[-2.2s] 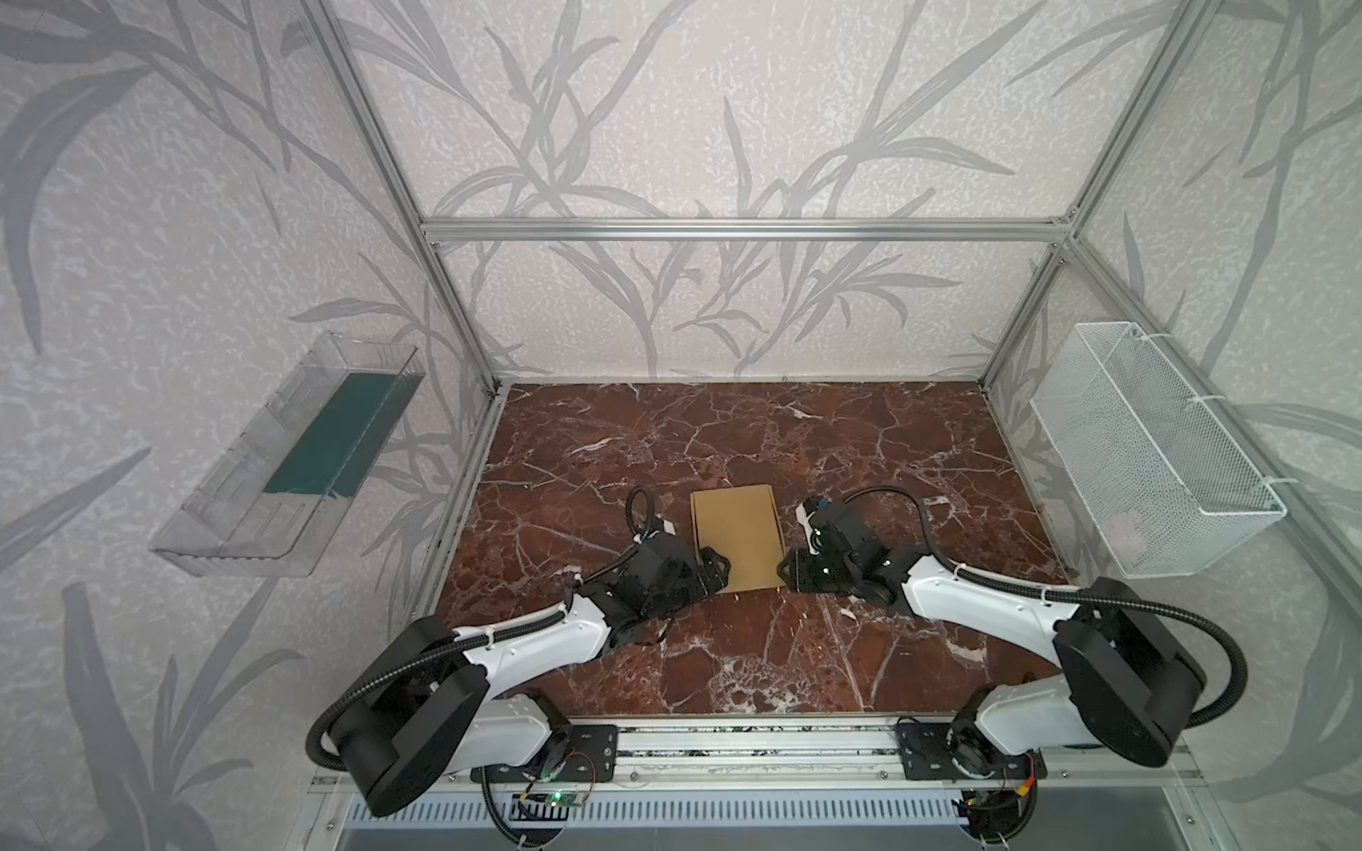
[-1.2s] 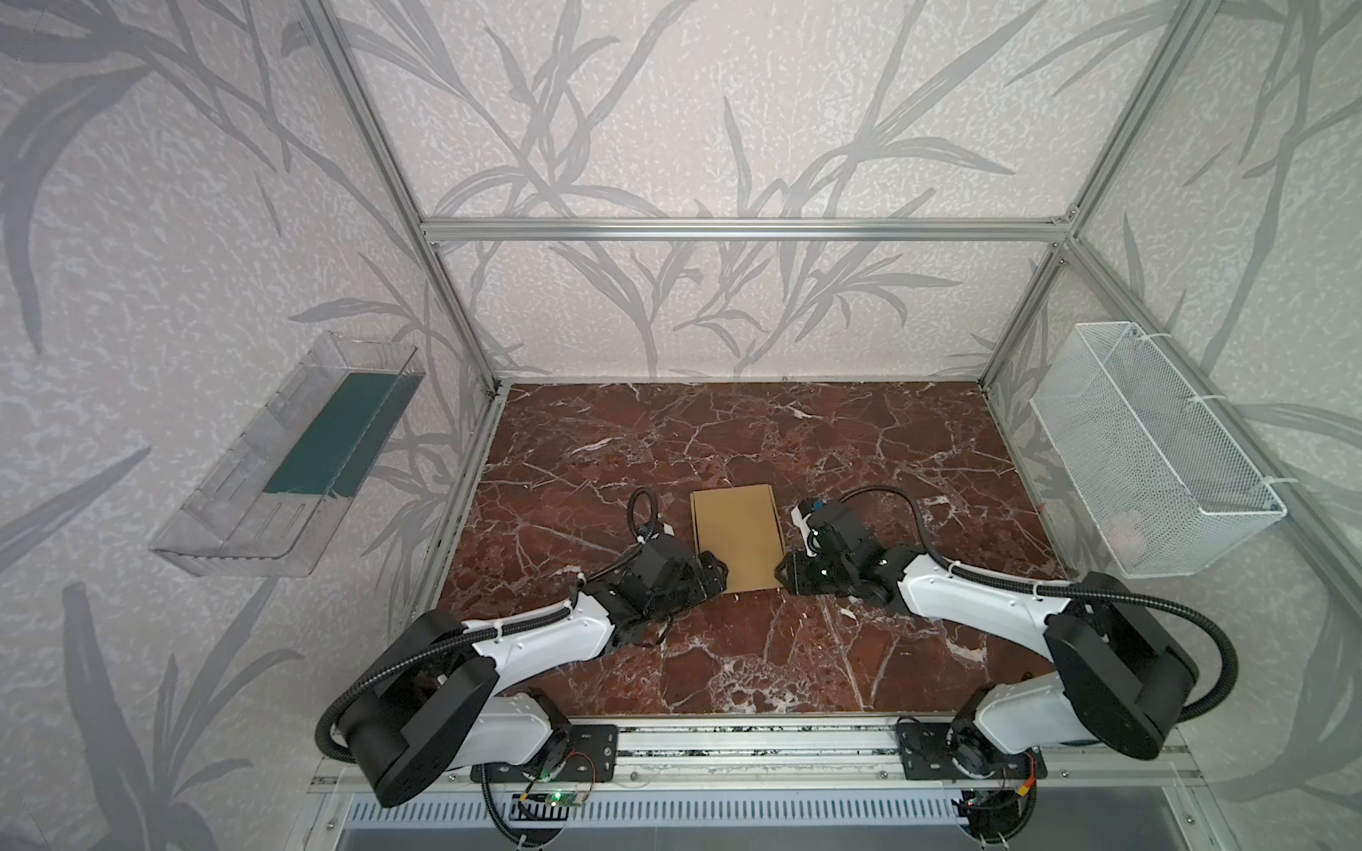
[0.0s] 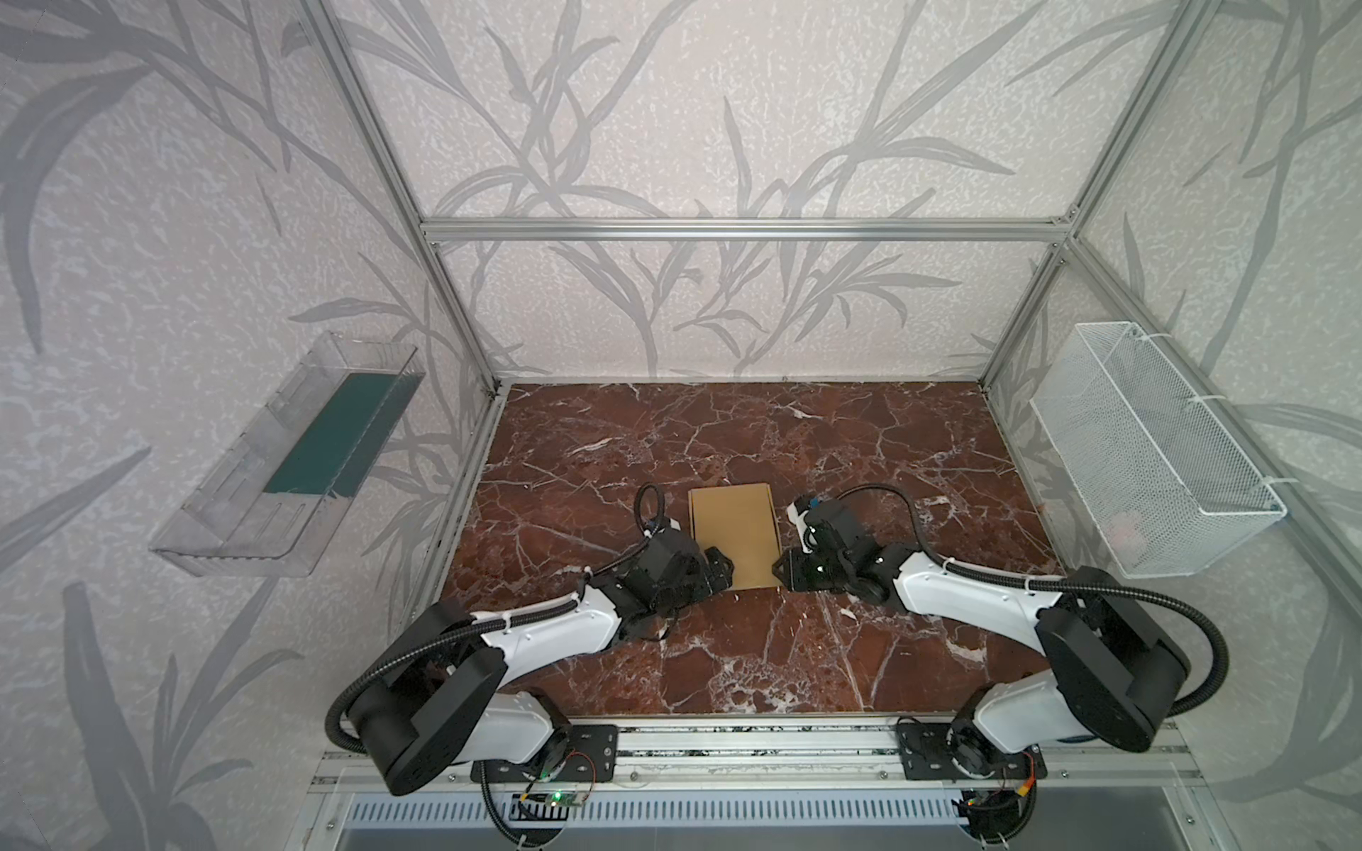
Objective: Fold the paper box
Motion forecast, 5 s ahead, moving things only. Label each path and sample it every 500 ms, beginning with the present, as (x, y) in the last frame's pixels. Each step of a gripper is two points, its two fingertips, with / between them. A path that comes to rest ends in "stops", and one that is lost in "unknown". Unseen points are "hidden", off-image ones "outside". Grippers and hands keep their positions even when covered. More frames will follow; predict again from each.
robot's left gripper: (691, 586)/(732, 566) (673, 500)/(721, 486) (672, 482)/(720, 476) (667, 489)/(713, 487) (660, 501)/(706, 497) stops

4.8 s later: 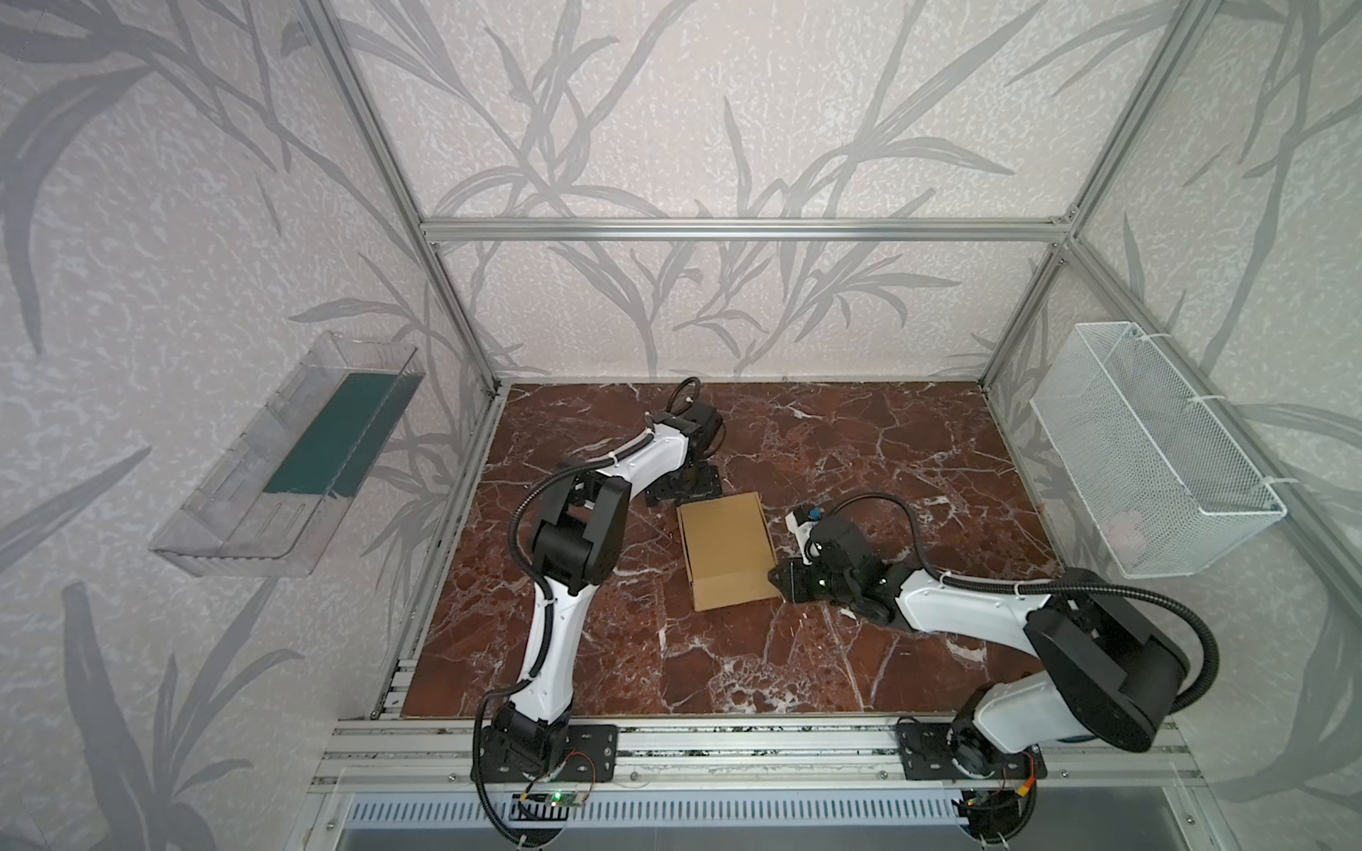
robot's right gripper: (771, 574)/(778, 574) (771, 575)/(780, 573) (769, 585)/(792, 584) (760, 613)/(783, 620) (753, 598)/(770, 608) (754, 589)/(767, 597) (746, 605)/(763, 616) (746, 595)/(761, 606) stops

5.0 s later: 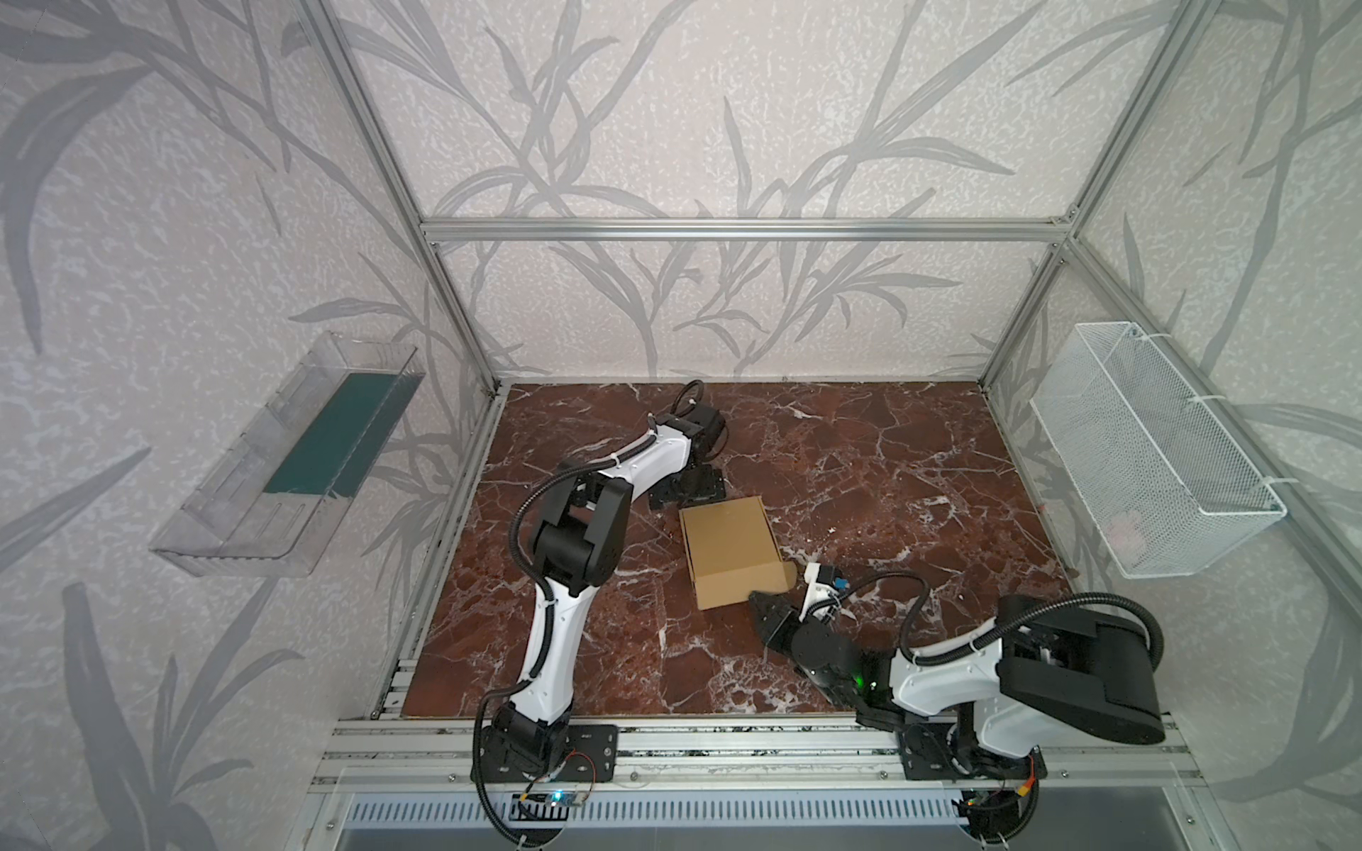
robot's left gripper: (667, 507)/(712, 502) (666, 507)/(712, 502) (666, 507)/(712, 502) (664, 505)/(710, 502) (639, 493)/(690, 485) (632, 575)/(681, 556) (663, 601)/(709, 580) (681, 606)/(723, 581) (682, 602)/(722, 576) (673, 598)/(716, 572) (687, 602)/(729, 577)
robot's right gripper: (753, 595)/(759, 599) (757, 599)/(764, 603) (754, 605)/(771, 612) (738, 577)/(758, 575) (719, 582)/(737, 580) (718, 581)/(736, 579) (718, 575)/(737, 573) stops

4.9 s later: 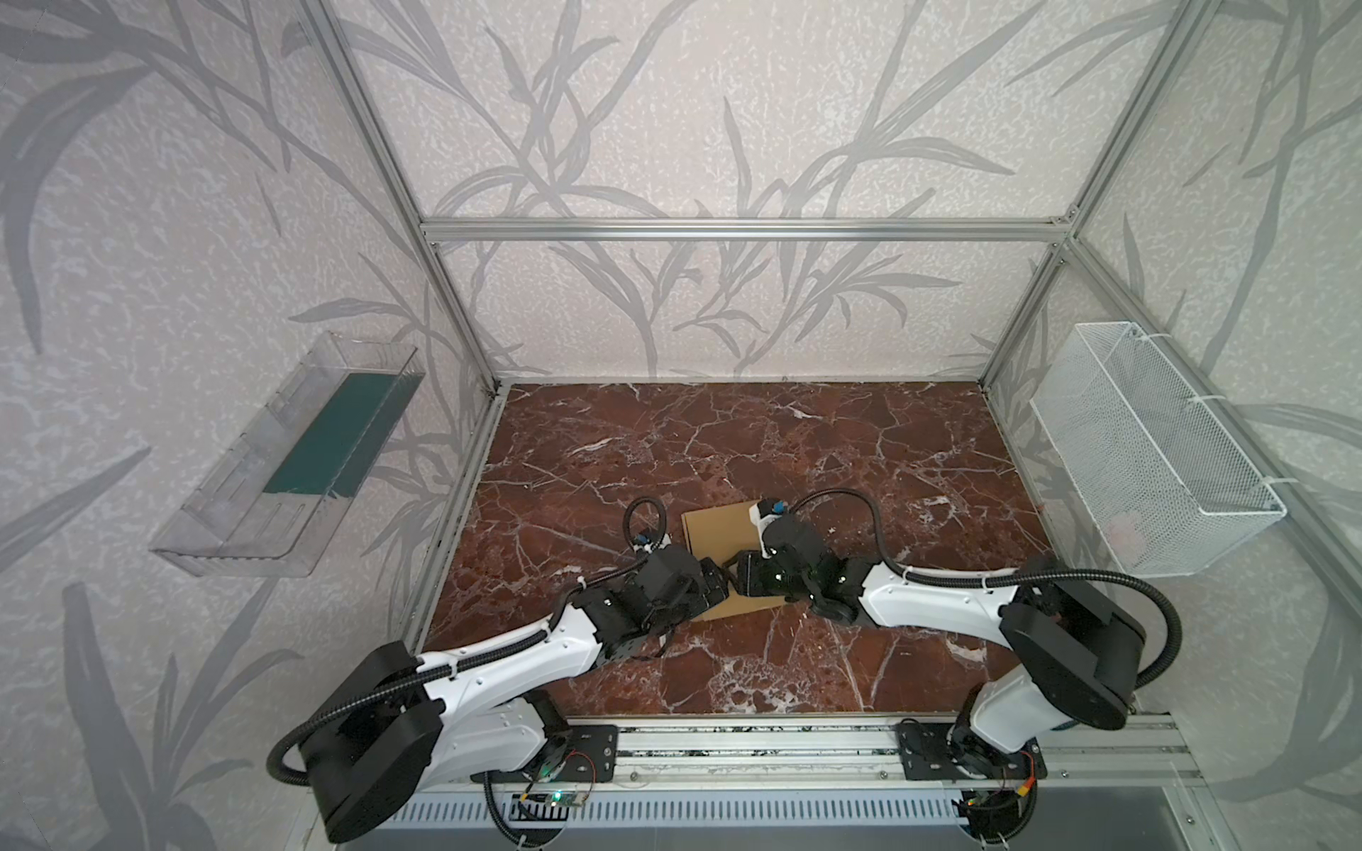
robot's right gripper: (722, 569)/(739, 569) (726, 565)/(744, 565) (727, 564)/(744, 565) (732, 563)/(748, 565) (762, 545)/(779, 548) (793, 593)/(811, 593) (787, 590)/(805, 589) (780, 587)/(796, 586) stops

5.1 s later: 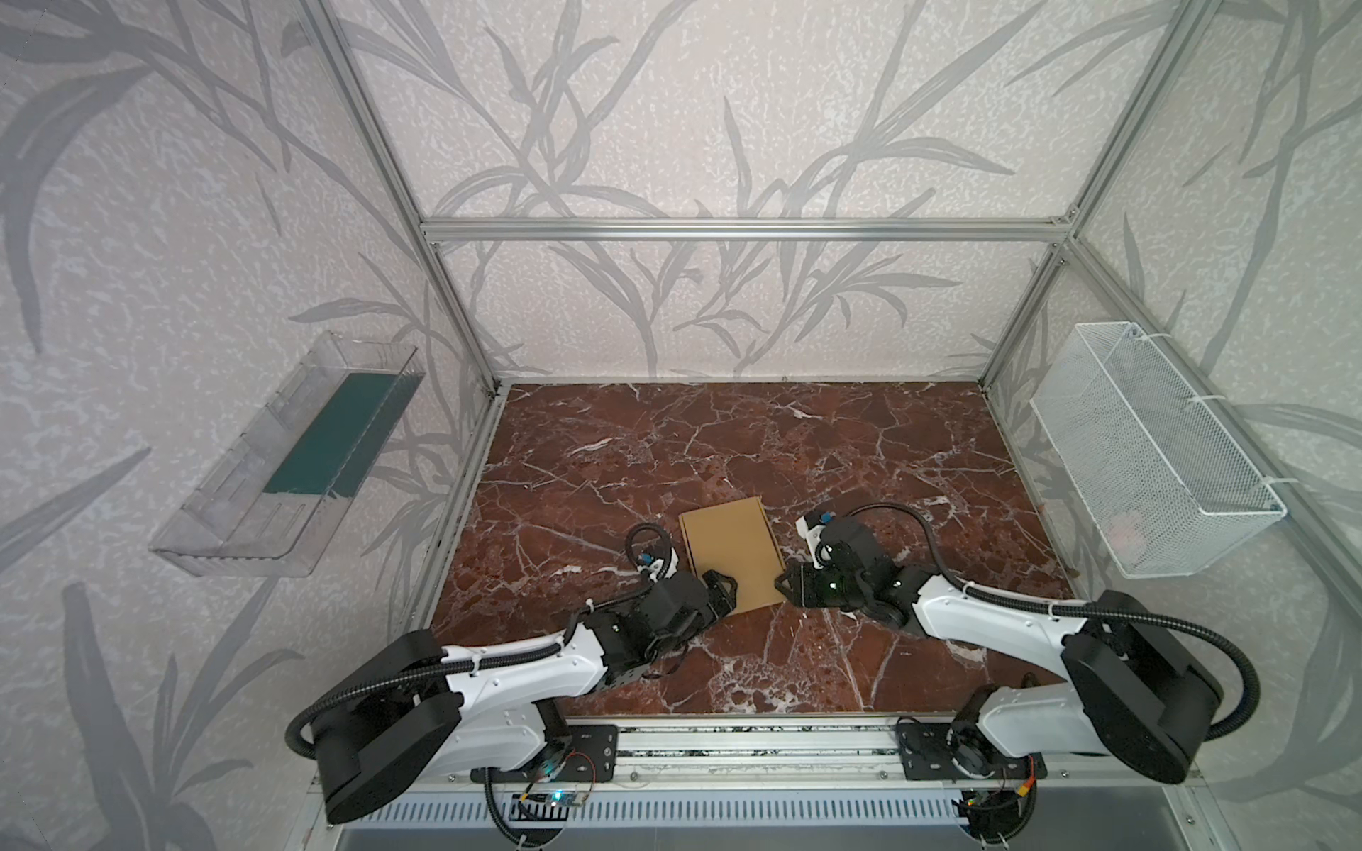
robot's left gripper: (701, 609)/(735, 584) (702, 610)/(735, 585) (703, 609)/(735, 584) (701, 612)/(733, 587) (699, 611)/(732, 587) (696, 614)/(729, 589) (693, 614)/(726, 589) (666, 551)/(700, 523) (645, 515)/(687, 494) (642, 531)/(686, 513) (643, 531)/(687, 514)

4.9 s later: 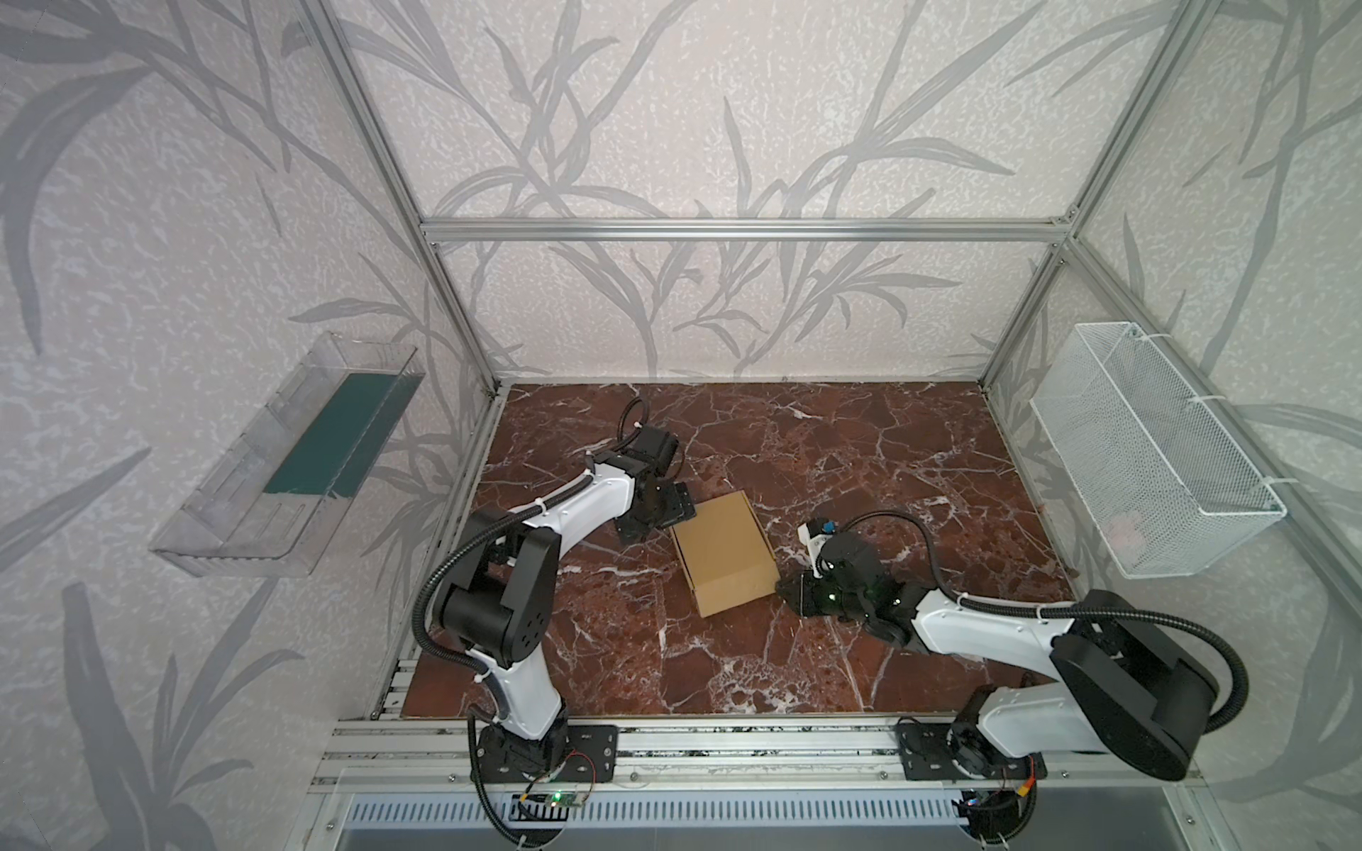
robot's left gripper: (643, 531)/(686, 514) (645, 531)/(688, 514) (647, 529)/(690, 512) (648, 519)/(693, 503) (635, 501)/(681, 486) (637, 508)/(681, 494) (644, 516)/(687, 502) (655, 523)/(697, 505) (660, 527)/(701, 508) (662, 533)/(703, 513) (659, 541)/(702, 520)
robot's right gripper: (776, 587)/(783, 587) (774, 587)/(781, 588) (771, 574)/(778, 575) (775, 569)/(783, 570) (763, 587)/(771, 587) (744, 592)/(753, 592) (732, 586)/(740, 586) (730, 583)/(738, 582) (740, 588)/(748, 588) (736, 593)/(746, 592) (730, 603)/(741, 599)

